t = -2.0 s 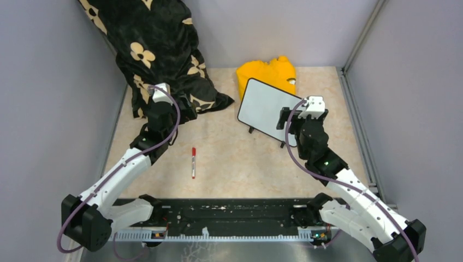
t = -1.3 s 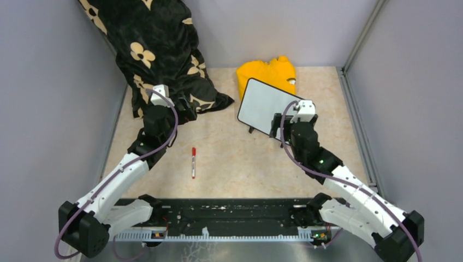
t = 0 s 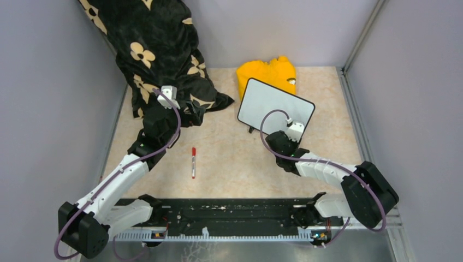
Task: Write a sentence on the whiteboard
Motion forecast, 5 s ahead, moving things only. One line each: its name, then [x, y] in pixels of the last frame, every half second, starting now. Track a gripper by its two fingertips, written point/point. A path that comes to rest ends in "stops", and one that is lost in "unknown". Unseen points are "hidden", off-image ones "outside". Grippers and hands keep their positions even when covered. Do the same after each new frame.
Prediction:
small whiteboard: [276, 113] [276, 113] [277, 112] [261, 116] [250, 121] [248, 124] stops
robot's left gripper: [185, 107]/[204, 108] [186, 108]/[204, 109] [186, 109]/[205, 109] [187, 110]/[206, 110] [188, 110]/[207, 111] [191, 113]/[209, 113] [192, 117]/[210, 116] [190, 124]/[200, 120] [197, 127]/[203, 125] [208, 131]/[209, 130] [213, 133]/[214, 133]
robot's right gripper: [280, 145]/[289, 147] [282, 144]/[288, 146] [285, 144]/[286, 144] [275, 144]/[277, 144] [268, 149]/[269, 149] [264, 151]/[273, 149] [258, 147]/[267, 145] [241, 157]/[247, 154] [234, 152]/[240, 150] [232, 153]/[238, 152] [230, 152]/[236, 150]

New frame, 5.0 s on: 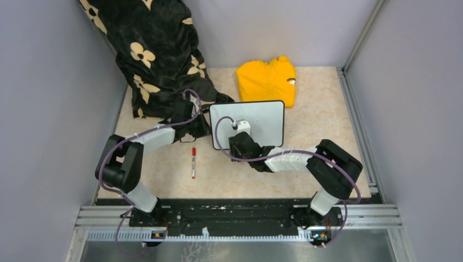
robot's left gripper: [213, 133]/[214, 133] [216, 135]/[216, 135] [216, 135]/[216, 135] [217, 137]/[217, 137] [200, 136]/[214, 131] [178, 129]/[196, 122] [181, 146]/[199, 142] [187, 159]/[199, 157] [189, 158]/[197, 158] [190, 159]/[193, 159] [191, 158]/[191, 158]
robot's right gripper: [230, 152]/[236, 150] [229, 153]/[236, 151] [231, 153]/[235, 151] [231, 153]/[236, 152] [229, 153]/[238, 150] [234, 153]/[244, 150] [249, 158]/[259, 155] [253, 160]/[262, 157] [254, 161]/[263, 158] stops

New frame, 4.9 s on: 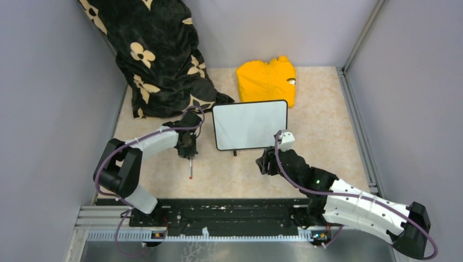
white marker pen: [191, 164] [189, 158] [200, 131] [222, 131] [220, 142] [218, 144] [218, 147] [218, 150] [218, 153] stops
red marker cap: hidden hidden [197, 115] [219, 116] [216, 128] [215, 131] [215, 134] [215, 136] [212, 139] stops
robot's left gripper: [191, 159]/[192, 159] [187, 150]/[187, 150] [199, 121]/[200, 121] [223, 123]/[223, 123] [219, 134]/[219, 135] [219, 138]/[219, 138] [219, 139]/[219, 140] [220, 133]/[217, 149] [219, 138]/[218, 147] [220, 140]/[219, 145] [220, 141]/[220, 143]
robot's right gripper: [257, 160]/[267, 157] [254, 155]/[269, 153] [253, 144]/[270, 138] [241, 146]/[253, 132] [228, 150]/[235, 136] [218, 149]/[223, 138] [212, 148]/[214, 143] [213, 152]/[213, 151] stops

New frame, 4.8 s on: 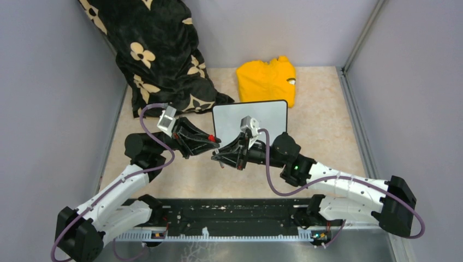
white marker pen: [218, 153] [220, 156] [222, 156] [223, 158] [226, 164] [232, 165] [250, 159] [255, 159] stops
red marker cap: [212, 140] [214, 143] [216, 143] [216, 142] [212, 136] [208, 126] [196, 117] hidden hidden [198, 146] [198, 146]
robot's left gripper: [220, 142]/[220, 144] [221, 144]/[221, 146] [222, 144]/[222, 145] [223, 143]/[223, 144] [222, 141]/[222, 143] [216, 128]/[216, 129] [201, 112]/[203, 112] [191, 128]/[192, 128] [195, 144]/[197, 144] [198, 147]/[199, 147] [197, 147]/[200, 147]
robot's right gripper: [212, 154]/[212, 153] [215, 157]/[216, 156] [217, 157]/[218, 156] [218, 158]/[218, 157] [220, 161]/[220, 160] [226, 167]/[227, 166] [248, 158]/[249, 158] [252, 158]/[253, 157] stops

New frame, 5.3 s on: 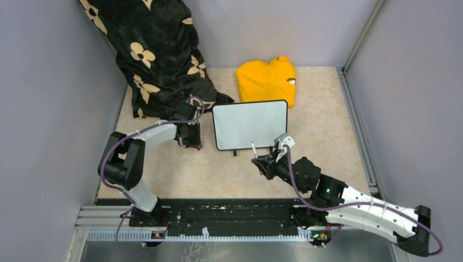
white marker pen: [257, 158] [258, 158] [258, 158] [255, 160] [246, 159] [239, 158] [235, 160] stops
robot's left gripper: [197, 147]/[200, 147] [197, 147]/[202, 146] [189, 137]/[199, 136] [192, 119]/[207, 121] [211, 110]/[217, 120] [229, 137]/[227, 154] [230, 145]/[227, 157] [229, 149]/[227, 156] stops
robot's right gripper: [253, 158]/[254, 157] [253, 158]/[254, 157] [254, 159]/[255, 159] [253, 160]/[253, 159] [239, 164]/[240, 163] [236, 158]/[236, 157] [230, 162]/[230, 161] stops

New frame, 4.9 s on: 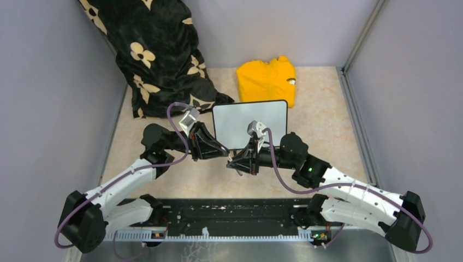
white marker pen: [231, 161] [232, 148] [226, 120] [207, 92] [215, 81] [214, 81] [213, 84] [214, 85] [216, 86] stops
robot's left gripper: [229, 152]/[229, 153] [228, 140]/[228, 141] [216, 111]/[216, 112] [193, 88]/[193, 88] [204, 76]/[204, 76] [201, 76]/[201, 76] [199, 80]/[199, 80] [206, 81]/[206, 82] [207, 82]/[207, 83] [209, 83]/[209, 83] [212, 84]/[212, 84]
robot's right gripper: [227, 163]/[227, 162] [229, 157]/[235, 146] [233, 134]/[239, 123] [239, 106]/[250, 99] [239, 84]/[248, 76] [236, 92]/[238, 84] [223, 88]/[223, 85] stops

